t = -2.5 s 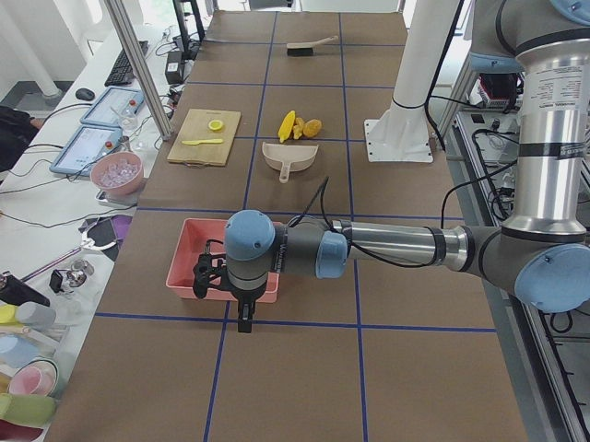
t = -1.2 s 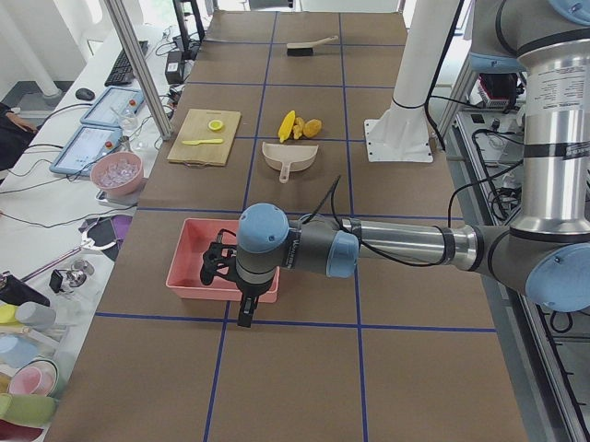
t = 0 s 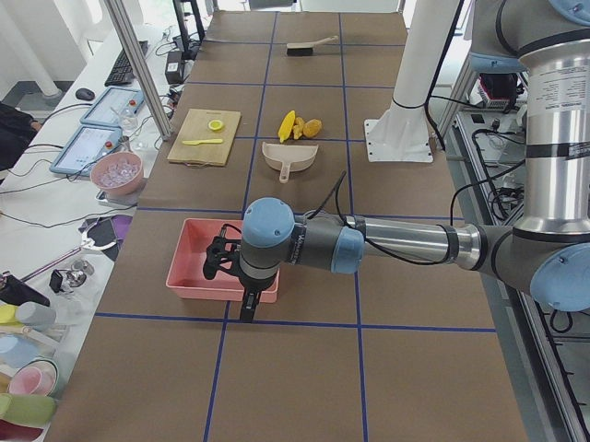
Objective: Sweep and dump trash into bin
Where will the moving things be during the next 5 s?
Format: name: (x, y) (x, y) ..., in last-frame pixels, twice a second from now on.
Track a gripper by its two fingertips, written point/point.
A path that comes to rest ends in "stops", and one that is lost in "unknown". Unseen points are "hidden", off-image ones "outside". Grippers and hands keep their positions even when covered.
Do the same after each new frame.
robot's left gripper: (247, 313)/(256, 278) (238, 291)/(251, 259) (237, 260)/(252, 232) (223, 209)/(240, 186) (233, 172)/(253, 158) (250, 153)/(273, 145) (264, 149)/(287, 146) (276, 159)/(298, 157) (279, 167)/(302, 165) (276, 170)/(299, 169) (277, 174)/(299, 173)
robot's right gripper: (298, 7)/outside (304, 9)/(306, 2) (305, 9)/(306, 2) (305, 9)/(306, 1) (304, 8)/(305, 1) (304, 8)/(305, 1) (304, 8)/(305, 1) (309, 13)/(310, 6) (322, 24)/(323, 17) (328, 34)/(330, 26) (330, 43)/(330, 36)

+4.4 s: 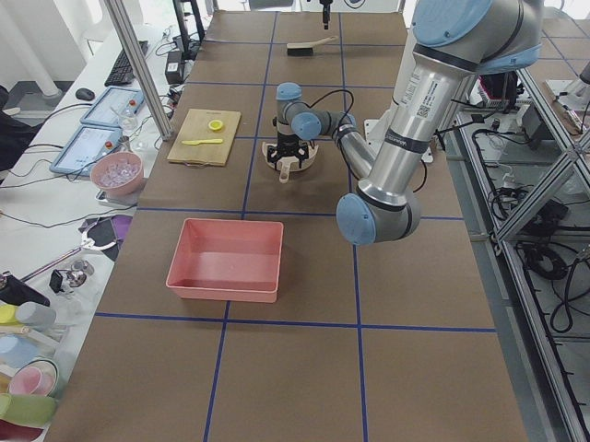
hand brush with black bristles: (308, 47) (308, 47) (308, 47) (308, 47) (308, 47) (307, 46) (303, 42) (293, 45) (284, 49) (281, 57) (285, 70)
robot's left gripper: (277, 169)/(299, 167) (277, 174)/(299, 173) (278, 176)/(298, 174) (279, 177)/(300, 176) (282, 178)/(298, 177) stops
robot's right gripper: (328, 32)/(329, 24) (330, 42)/(330, 34) (329, 48)/(329, 40) (331, 51)/(332, 44) (333, 51)/(333, 47) (333, 50)/(333, 48) (329, 48)/(329, 45) (320, 43)/(320, 41) (310, 53)/(310, 52) (308, 61)/(309, 60) (317, 77)/(318, 76)

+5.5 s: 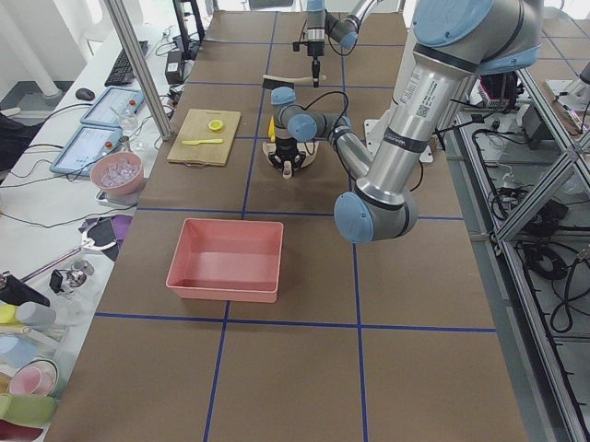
hand brush with black bristles: (289, 82) (294, 90) (295, 92) (288, 82) (281, 72) (278, 67) (276, 62) (275, 58) (277, 62) (281, 72) (285, 82)
robot's right gripper: (317, 90)/(317, 89) (319, 98)/(319, 98) (323, 101)/(323, 101) (322, 99)/(323, 99) (310, 81)/(310, 81) (306, 73)/(307, 73) (303, 70)/(304, 71) (304, 68)/(305, 68) (302, 62)/(303, 63) (306, 68)/(307, 69) (315, 93)/(316, 92)

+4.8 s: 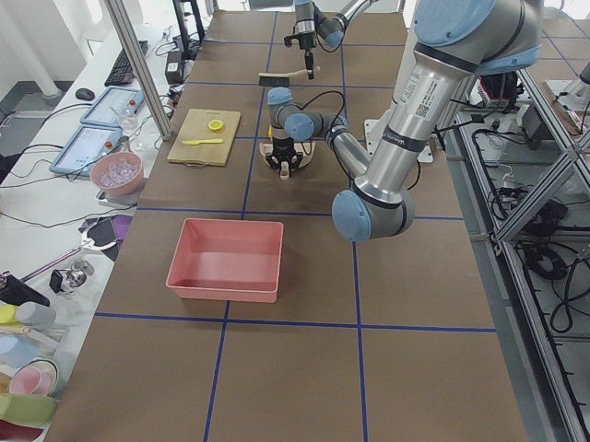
hand brush with black bristles: (283, 78) (287, 86) (291, 94) (298, 102) (302, 110) (304, 119) (306, 123) (305, 126) (289, 118) (274, 110) (267, 111)
yellow corn cob: (275, 126) (275, 126) (275, 126) (274, 128) (267, 129) (258, 131) stops
robot's right gripper: (312, 83)/(313, 83) (316, 98)/(316, 98) (317, 99)/(317, 99) (325, 104)/(325, 103) (334, 112)/(334, 112) (334, 123)/(334, 123) (338, 133)/(337, 133) (335, 133)/(335, 133) (318, 115)/(318, 115) (301, 109)/(299, 108) (283, 106)/(281, 106)

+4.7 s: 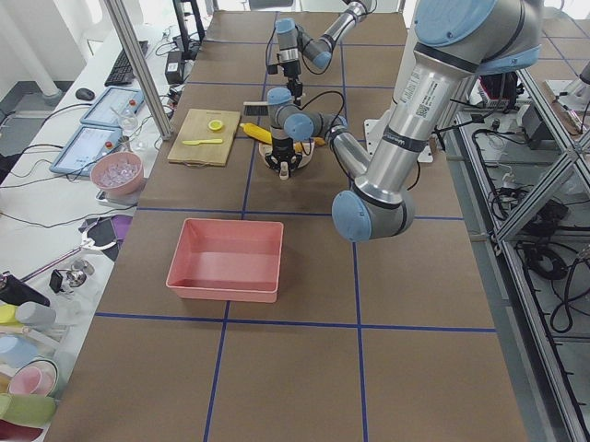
hand brush with black bristles: (269, 108) (266, 112) (263, 117) (263, 121) (270, 123) (278, 125) (284, 126) (291, 125) (310, 114) (324, 105) (324, 101)
yellow corn cob: (258, 133) (260, 134) (261, 135) (264, 137) (268, 140) (273, 143) (276, 145) stops
robot's right gripper: (296, 108)/(294, 108) (280, 106)/(278, 106) (286, 111)/(284, 112) (293, 116)/(291, 116) (300, 118)/(298, 118) (311, 125)/(309, 125) (320, 130)/(318, 130) (323, 125)/(321, 125) (331, 102)/(331, 102) (356, 99)/(355, 98) (364, 102)/(364, 100)

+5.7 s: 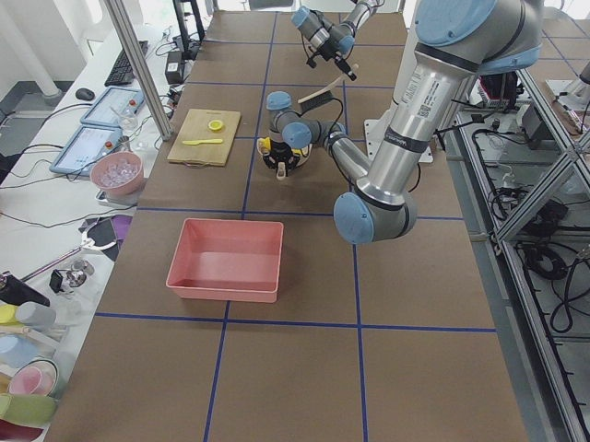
beige dustpan: (283, 156) (285, 155) (286, 155) (287, 154) (287, 154) (287, 153) (289, 154) (290, 157) (291, 161) (292, 165) (292, 167)
hand brush with black bristles: (324, 95) (337, 100) (351, 105) (355, 107) (351, 109) (347, 110) (339, 110) (328, 109) (326, 105) (326, 101) (326, 99)
yellow corn cob: (280, 146) (281, 145) (282, 145) (283, 144) (284, 143) (284, 142) (285, 143) (286, 145) (287, 149) (287, 153) (288, 156)
robot's left gripper: (278, 175)/(286, 175) (279, 176)/(287, 176) (280, 176)/(288, 176) (281, 177)/(289, 177) (282, 178)/(290, 179) (282, 176)/(290, 176) (282, 175)/(290, 176) (284, 178)/(292, 179) (286, 183)/(294, 183) (287, 187)/(295, 187) (288, 189)/(296, 189)
robot's right gripper: (356, 83)/(355, 83) (373, 76)/(372, 77) (386, 79)/(385, 80) (387, 88)/(385, 89) (385, 92)/(384, 93) (377, 92)/(376, 93) (365, 96)/(364, 97) (354, 96)/(353, 97) (347, 91)/(346, 93) (350, 86)/(349, 86) (369, 77)/(368, 78)

